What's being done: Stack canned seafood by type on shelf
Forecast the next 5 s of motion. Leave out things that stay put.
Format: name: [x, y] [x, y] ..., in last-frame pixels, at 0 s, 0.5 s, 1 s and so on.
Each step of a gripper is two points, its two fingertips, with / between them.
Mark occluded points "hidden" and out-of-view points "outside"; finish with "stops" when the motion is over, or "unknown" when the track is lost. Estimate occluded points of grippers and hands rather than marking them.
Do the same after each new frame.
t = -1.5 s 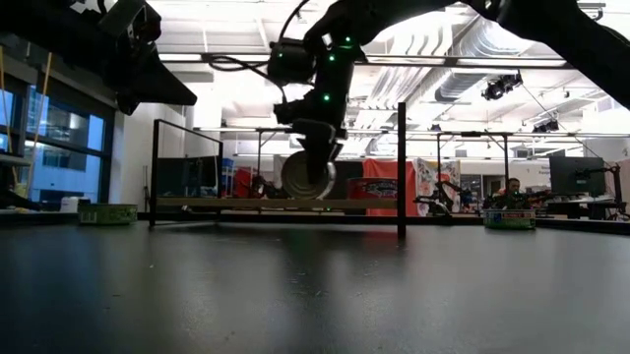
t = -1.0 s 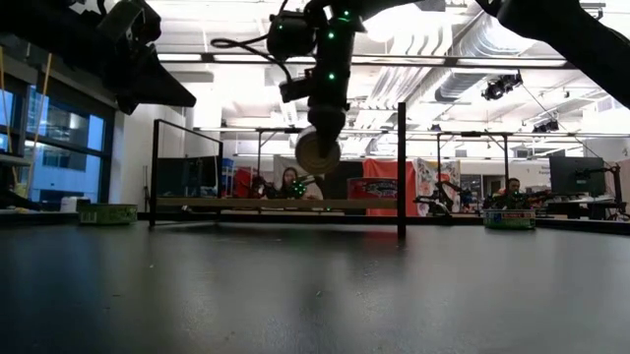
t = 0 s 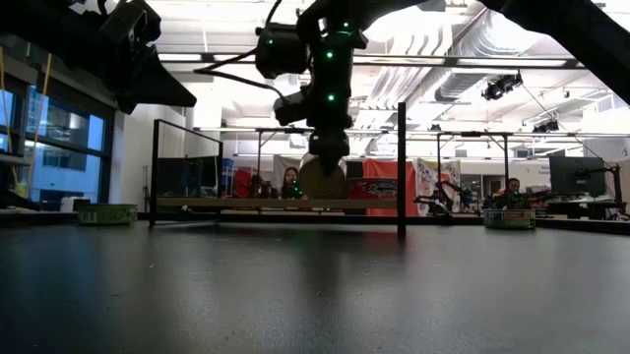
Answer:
blue and red labeled can: [322, 179] [317, 181] [312, 184] stops
green tuna can: hidden hidden hidden hidden hidden hidden hidden hidden [488, 240] [314, 227] [318, 226]
left gripper: [194, 104]/[196, 99] [194, 105]/[196, 100] [194, 105]/[196, 100] [193, 107]/[195, 102] [192, 108]/[194, 103] [201, 115]/[204, 110] [217, 128]/[221, 122] [232, 140]/[237, 133] [248, 145]/[256, 138] [283, 159]/[290, 151] [284, 205]/[291, 199]
right gripper: [328, 176]/[330, 170] [330, 181]/[333, 175] [333, 187]/[336, 181] [344, 179]/[348, 173] [350, 133]/[354, 127] [402, 119]/[408, 114] [490, 140]/[498, 136] [577, 161]/[588, 158] [477, 191]/[487, 189] [343, 161]/[352, 164] [398, 210]/[406, 212]

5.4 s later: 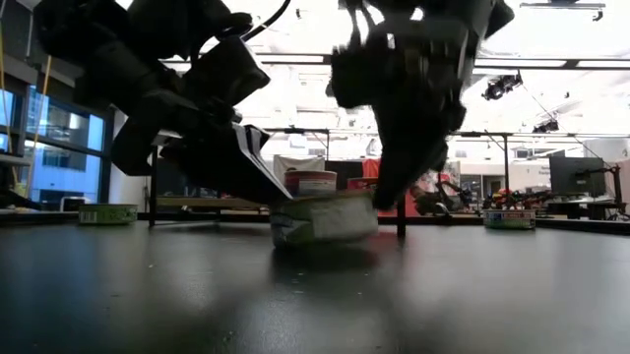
green tuna can: [324, 219] [280, 194] [282, 197] [285, 197] [286, 197] [287, 191] [259, 90] [237, 137] [246, 170] [251, 179] [257, 187]
left gripper: [289, 206]/[295, 201] [264, 243]/[273, 236] [219, 216]/[226, 212] [183, 180]/[188, 176] [189, 176]/[194, 172] [195, 146]/[200, 141] [179, 74]/[183, 69] [179, 42]/[183, 36] [185, 59]/[189, 53] [189, 74]/[193, 67] [191, 69]/[195, 63]
right gripper: [374, 206]/[383, 210] [312, 134]/[320, 140] [290, 71]/[298, 78] [270, 106]/[300, 136] [272, 147]/[314, 162] [282, 171]/[314, 166] [261, 76]/[282, 77] [236, 123]/[256, 134] [247, 153]/[267, 161] [249, 153]/[272, 164] [257, 148]/[277, 159]

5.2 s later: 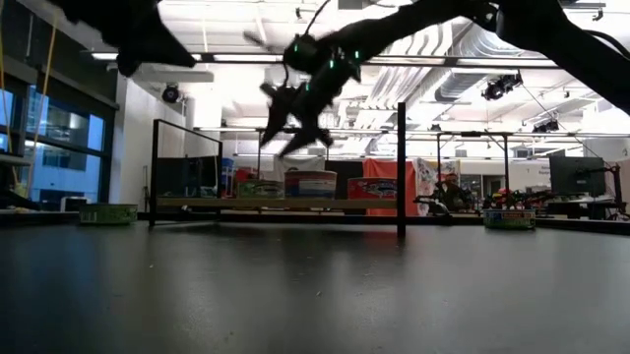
green tuna can: [107, 214] [107, 214] [107, 214] [110, 215] [114, 215] [156, 217] [216, 220] [312, 225] [312, 225] [316, 225] [314, 214]
left gripper: [192, 67]/[196, 62] [99, 150]/[106, 147] [100, 178]/[107, 175] [104, 191]/[112, 188] [108, 203]/[116, 201] [157, 205]/[165, 202] [224, 204]/[233, 200] [323, 206]/[332, 201] [263, 196]/[269, 192] [270, 199]/[276, 195] [267, 218]/[273, 213]
right gripper: [260, 147]/[279, 157] [327, 92]/[334, 96] [359, 45]/[364, 49] [357, 42]/[362, 46] [354, 39]/[359, 43] [367, 46]/[373, 49] [397, 73]/[404, 75] [476, 165]/[485, 168] [401, 193]/[408, 197] [372, 240]/[381, 246] [356, 214]/[364, 220]

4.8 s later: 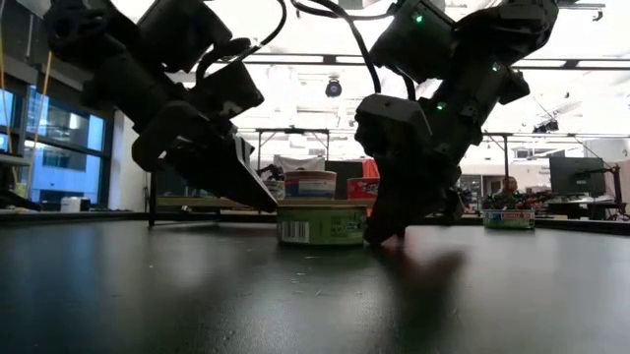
green tuna can: [321, 225] [304, 198] [292, 196] [304, 200] [322, 198] [341, 198] [336, 198] [316, 180] [255, 107] [250, 110] [247, 138]
left gripper: [272, 212]/[279, 207] [259, 227]/[266, 221] [269, 215]/[275, 209] [286, 200]/[291, 194] [312, 215]/[318, 208] [304, 204]/[310, 197] [242, 171]/[247, 165] [198, 125]/[202, 120] [177, 101]/[183, 94] [176, 100]/[182, 91] [176, 94]/[181, 87]
right gripper: [364, 239]/[373, 245] [344, 176]/[349, 182] [317, 153]/[323, 160] [307, 138]/[313, 145] [318, 123]/[325, 130] [336, 127]/[346, 131] [340, 168]/[361, 164] [326, 171]/[351, 168] [261, 78]/[281, 91] [251, 87]/[268, 99] [249, 115]/[265, 129]

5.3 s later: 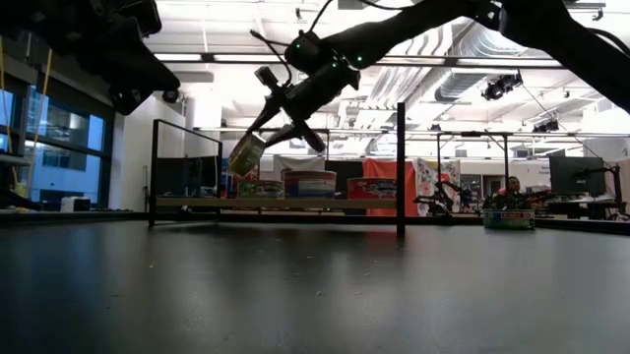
green tuna can: [246, 155] [251, 162] [257, 165] [257, 168] stops
green tuna can: hidden hidden hidden hidden hidden hidden hidden hidden [234, 233] [282, 231] [279, 231]
left gripper: [175, 90]/[181, 84] [180, 85]/[185, 77] [180, 85]/[185, 78] [183, 81]/[187, 74] [169, 72]/[173, 66] [73, 71]/[79, 64] outside outside [253, 204]/[267, 200] [231, 134]/[243, 126] [238, 189]/[247, 183]
right gripper: [248, 132]/[264, 147] [254, 143]/[270, 158] [258, 151]/[278, 169] [258, 147]/[281, 168] [271, 129]/[290, 148] [329, 81]/[336, 84] outside outside outside outside [381, 245]/[394, 256]

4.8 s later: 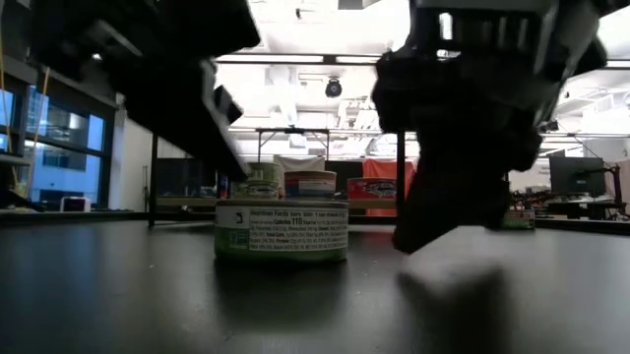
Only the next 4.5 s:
green tuna can: [282, 231] [273, 231] [259, 223] [248, 192] [232, 188] [222, 190] [224, 191] [225, 192] [223, 192] [219, 189]
left gripper: [239, 183]/[248, 177] [235, 200]/[245, 194] [224, 200]/[235, 194] [201, 193]/[213, 188] [194, 192]/[205, 187] [189, 194]/[200, 189] [160, 172]/[169, 168] [120, 101]/[132, 94] [89, 73]/[103, 59] [128, 66]/[137, 58]
right gripper: [394, 243]/[407, 254] [355, 251]/[368, 260] [326, 224]/[337, 232] [279, 146]/[288, 156] [257, 133]/[266, 143] [234, 124]/[243, 134] [231, 87]/[238, 102] [259, 67]/[241, 111] [236, 143]/[264, 163] [229, 148]/[242, 166]

